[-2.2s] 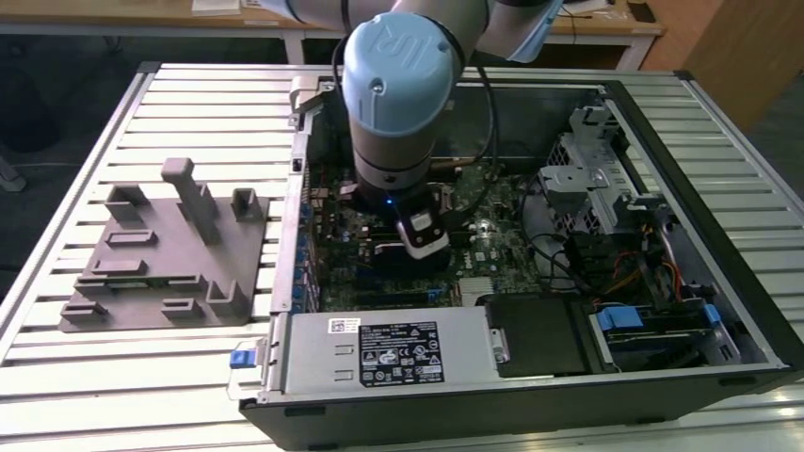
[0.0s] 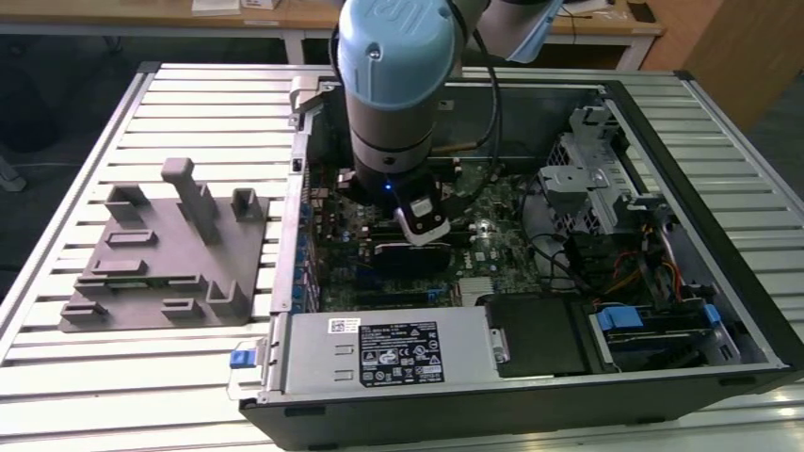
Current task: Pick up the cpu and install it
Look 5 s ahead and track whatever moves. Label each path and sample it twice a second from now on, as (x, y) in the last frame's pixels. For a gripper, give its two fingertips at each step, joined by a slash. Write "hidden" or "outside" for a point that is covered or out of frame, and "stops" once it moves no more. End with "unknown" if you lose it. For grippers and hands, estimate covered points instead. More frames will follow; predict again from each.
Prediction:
gripper: (390, 223)/(390, 222) (390, 222)/(390, 222) (391, 222)/(390, 222) (392, 220)/(392, 220) (394, 220)/(394, 220) (396, 220)/(396, 220) (400, 221)/(400, 221) (404, 219)/(403, 219) (407, 213)/(406, 213) (412, 212)/(412, 212) (419, 211)/(419, 211)

